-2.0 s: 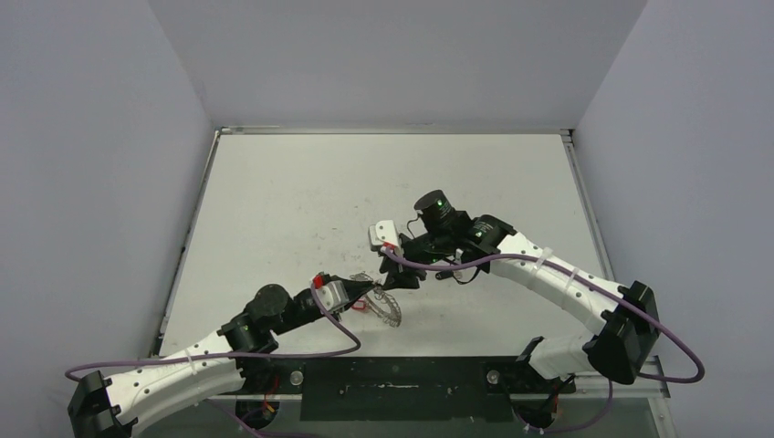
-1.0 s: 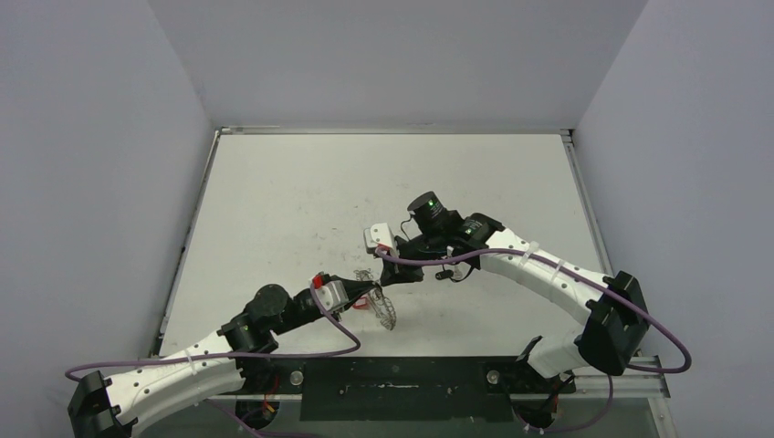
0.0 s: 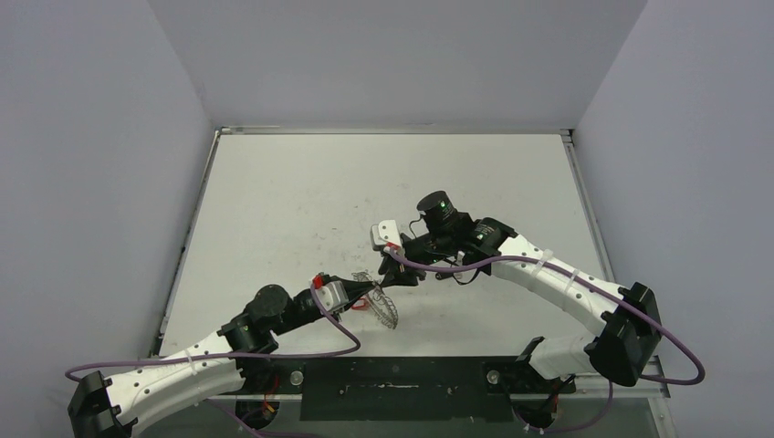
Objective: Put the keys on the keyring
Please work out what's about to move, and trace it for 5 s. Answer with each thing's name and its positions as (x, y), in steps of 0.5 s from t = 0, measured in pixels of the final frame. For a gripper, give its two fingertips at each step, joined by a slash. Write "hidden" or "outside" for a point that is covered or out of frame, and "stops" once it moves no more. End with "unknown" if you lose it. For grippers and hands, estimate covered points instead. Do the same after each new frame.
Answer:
robot's left gripper: (373, 282)/(374, 285) (373, 282)/(374, 285) (373, 283)/(374, 285) (372, 282)/(373, 284) (371, 283)/(372, 285) (371, 282)/(372, 285) (371, 282)/(372, 285) (366, 275)/(372, 287) (358, 272)/(366, 287) (365, 280)/(370, 293) (371, 282)/(372, 284)

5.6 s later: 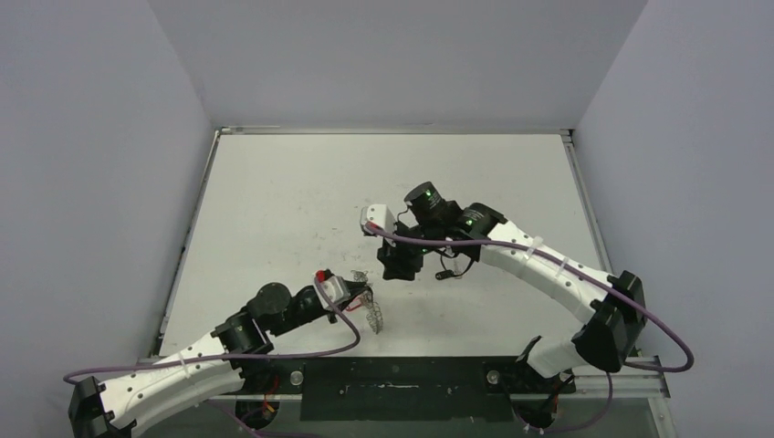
robot's right gripper: (383, 278)/(384, 262) (372, 285)/(370, 269) (369, 284)/(367, 276) (371, 286)/(370, 283) (371, 291)/(369, 282) (375, 277)/(374, 264) (370, 283)/(368, 271) (367, 286)/(366, 283) (374, 277)/(374, 274) (378, 287)/(378, 284) (375, 285)/(374, 282)

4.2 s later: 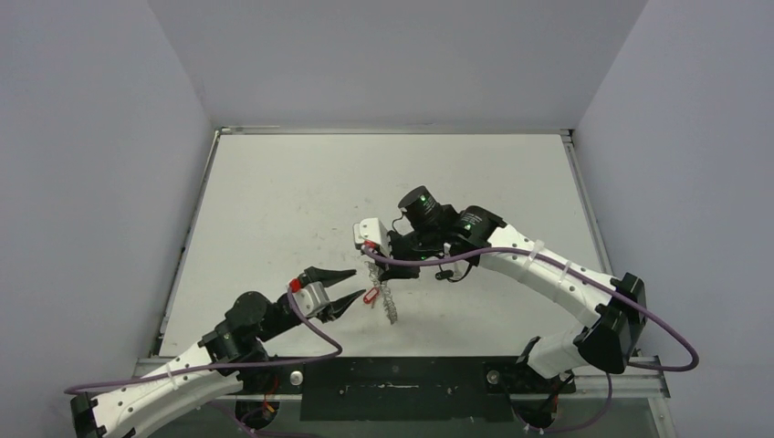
metal keyring disc with small rings: (382, 293) (377, 307) (378, 303) (376, 301) (372, 302) (367, 302) (366, 302) (371, 300) (368, 294) (366, 286) (366, 282)
key with red tag: (371, 295) (359, 314) (363, 312) (362, 309) (359, 309) (355, 310) (353, 311) (352, 313) stops
robot's left gripper: (356, 271)/(365, 287) (362, 278)/(369, 294) (370, 281)/(375, 292) (374, 284)/(375, 287) (368, 282)/(369, 285) (365, 285)/(366, 287) (365, 282)/(366, 285) (365, 281)/(366, 284) (362, 274)/(364, 276) (367, 251)/(369, 253) (358, 220)/(385, 241)
robot's right gripper: (378, 279)/(378, 276) (377, 286)/(376, 283) (374, 285)/(374, 283) (375, 284)/(375, 281) (373, 279)/(373, 277) (370, 285)/(370, 282) (375, 281)/(375, 277) (379, 278)/(380, 267) (410, 252)/(435, 223) (437, 236)/(472, 226) (427, 248)/(461, 240)

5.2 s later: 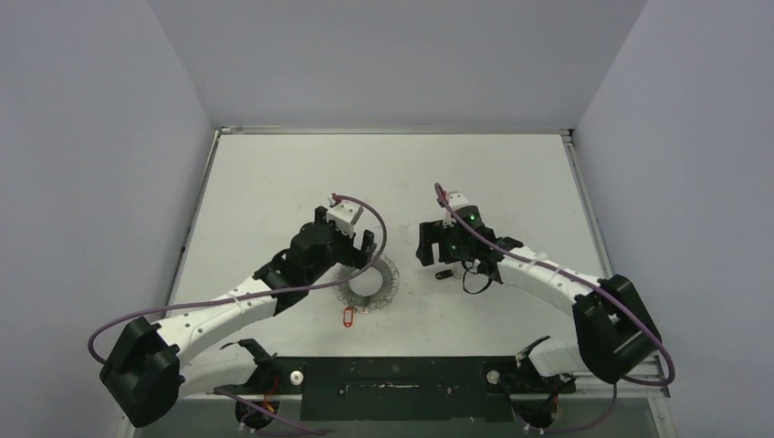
metal keyring disc with small rings: (366, 282) (366, 282) (360, 288) (355, 294) (353, 298) (352, 299) (351, 299) stops
key with red tag: (348, 316) (348, 316) (337, 313) (326, 308) (316, 299) (311, 297) (310, 299) (310, 300) (311, 301) hidden hidden
robot's left gripper: (344, 227)/(375, 244) (320, 287)/(344, 288) (330, 289)/(339, 288) (343, 257)/(348, 257) (343, 245)/(361, 252) (337, 262)/(353, 275) (339, 267)/(353, 279) (339, 269)/(353, 280) (345, 280)/(358, 289) (357, 283)/(370, 291) (348, 277)/(362, 285)
robot's right gripper: (417, 254)/(447, 247) (389, 272)/(401, 267) (391, 282)/(393, 281) (367, 320)/(370, 318) (388, 275)/(397, 266) (390, 299)/(395, 287) (379, 300)/(384, 294) (370, 292)/(374, 287) (383, 291)/(390, 285) (370, 312)/(377, 308) (355, 309)/(361, 303)

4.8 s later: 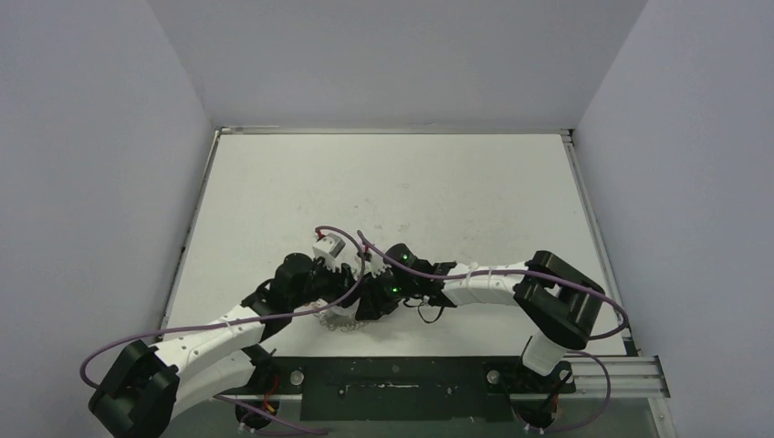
robot's left gripper: (351, 281)/(365, 288) (343, 280)/(358, 287) (340, 289)/(354, 293) (338, 291)/(353, 295) (337, 292)/(352, 295) (337, 292)/(352, 296) (337, 291)/(351, 295) (337, 287)/(352, 291) (337, 286)/(351, 291) (343, 280)/(355, 291) (353, 276)/(362, 293)
robot's right gripper: (357, 317)/(363, 312) (367, 295)/(374, 290) (383, 296)/(392, 289) (374, 296)/(383, 289) (376, 299)/(387, 290) (352, 309)/(360, 302) (368, 294)/(378, 288) (359, 312)/(368, 307) (356, 298)/(364, 293) (384, 306)/(388, 303) (385, 283)/(390, 280)

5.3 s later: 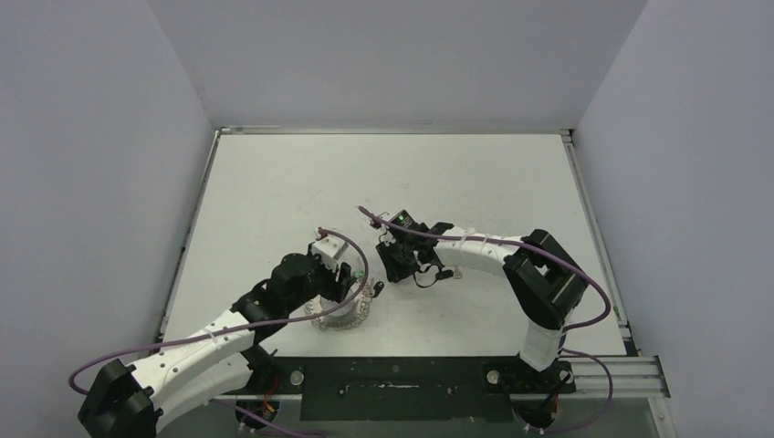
metal keyring disc with small rings: (339, 299) (339, 300) (339, 299) (342, 296) (360, 281) stops
key with black head: (377, 288) (377, 288) hidden hidden hidden hidden (395, 258) stops
key with green tag: (359, 271) (359, 271) hidden hidden (361, 254) stops
robot's left gripper: (338, 265)/(354, 277) (317, 279)/(340, 281) (294, 293)/(316, 287) (307, 298)/(319, 294) (331, 290)/(342, 287) (321, 279)/(343, 275) (318, 285)/(340, 281) (324, 294)/(344, 290) (330, 293)/(348, 292) (358, 290)/(370, 306) (364, 286)/(368, 306)
robot's right gripper: (390, 279)/(396, 275) (382, 273)/(390, 268) (370, 292)/(377, 286) (367, 307)/(373, 303) (389, 272)/(396, 269) (410, 246)/(421, 240) (425, 241)/(457, 234) (399, 283)/(422, 279) (388, 289)/(403, 287) (395, 284)/(411, 280) (399, 283)/(417, 279)

